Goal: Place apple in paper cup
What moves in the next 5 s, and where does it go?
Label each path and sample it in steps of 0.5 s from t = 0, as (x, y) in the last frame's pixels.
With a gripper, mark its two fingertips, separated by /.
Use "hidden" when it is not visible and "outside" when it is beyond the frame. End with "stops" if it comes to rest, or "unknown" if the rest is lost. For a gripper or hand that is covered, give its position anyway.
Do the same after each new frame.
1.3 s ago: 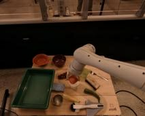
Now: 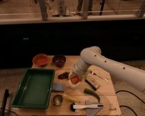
robot's right gripper: (72, 80)/(71, 80) (73, 80)/(72, 80) (73, 80)/(72, 80) (73, 79)/(72, 79) (74, 78)/(71, 78) (79, 79)/(66, 76) (80, 79)/(65, 76) stops

